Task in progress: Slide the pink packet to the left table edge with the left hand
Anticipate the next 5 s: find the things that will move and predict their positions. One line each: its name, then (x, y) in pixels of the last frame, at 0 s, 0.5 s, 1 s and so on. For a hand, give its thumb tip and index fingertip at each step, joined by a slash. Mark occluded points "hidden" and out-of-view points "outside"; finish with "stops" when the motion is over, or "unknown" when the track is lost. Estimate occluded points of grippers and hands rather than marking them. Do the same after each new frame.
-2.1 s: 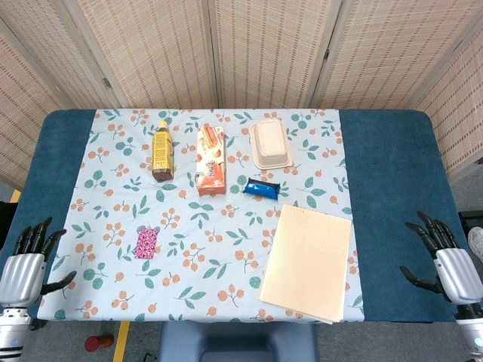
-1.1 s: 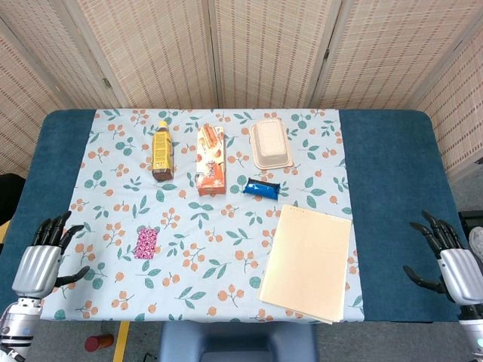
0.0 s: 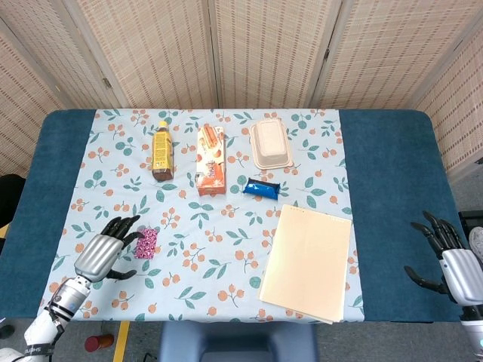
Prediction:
pink patterned card: (146, 244) (146, 244) (146, 244) (146, 243) (139, 243) (125, 244) (111, 244) (101, 245) (95, 246) (93, 246) (83, 246)
left robot hand: (136, 271)/(143, 237) (160, 270)/(157, 240) (162, 268)/(157, 242) (161, 269)/(156, 244) (154, 268)/(148, 244) (141, 266)/(134, 244) (130, 265)/(121, 244) (120, 264)/(110, 244) (114, 263)/(104, 244) (113, 264)/(102, 244) (104, 263)/(93, 244)

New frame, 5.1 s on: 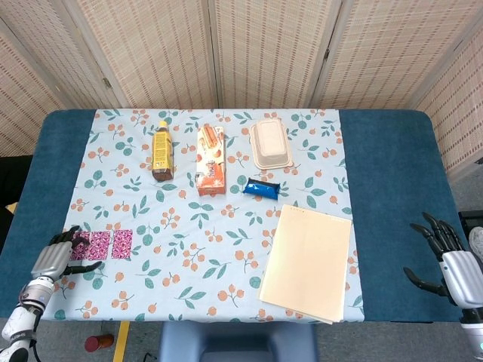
pink patterned card: (122, 244) (122, 244) (122, 244) (122, 244) (122, 244) (122, 244) (122, 244) (122, 244) (121, 244) (107, 243) (81, 246)
left robot hand: (101, 262)/(89, 244) (92, 261)/(79, 244) (96, 262)/(83, 244) (98, 263)/(87, 243) (99, 263)/(90, 238) (113, 262)/(113, 226) (123, 264)/(123, 228) (124, 263)/(124, 228) (123, 260)/(122, 229) (109, 257)/(107, 228) (84, 261)/(81, 231)
right robot hand: (404, 268)/(410, 223) (404, 267)/(411, 223) (405, 268)/(413, 224) (406, 268)/(414, 224) (408, 269)/(415, 224) stops

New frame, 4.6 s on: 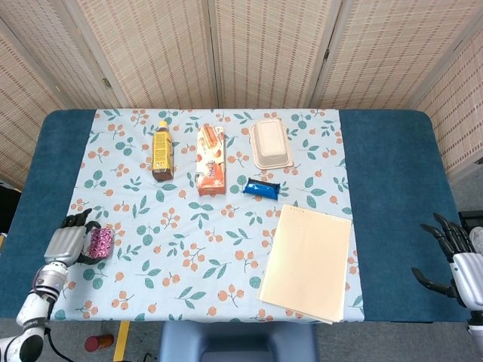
pink patterned card: (101, 243) (75, 247) (74, 247) (73, 247) (73, 247) hidden hidden (73, 247) hidden hidden hidden
pink patterned card: (100, 245) (100, 245) (100, 245) (100, 245) (100, 245) (100, 245) (100, 245) (95, 245) (81, 246) (73, 247) (73, 247)
left robot hand: (103, 257)/(100, 227) (79, 262)/(76, 232) (77, 263)/(73, 232) (76, 264)/(73, 229) (90, 263)/(89, 227) (100, 262)/(99, 228) (102, 262)/(100, 230) (96, 260)/(95, 230) (83, 260)/(80, 231) (76, 261)/(72, 232) (74, 262)/(70, 226)

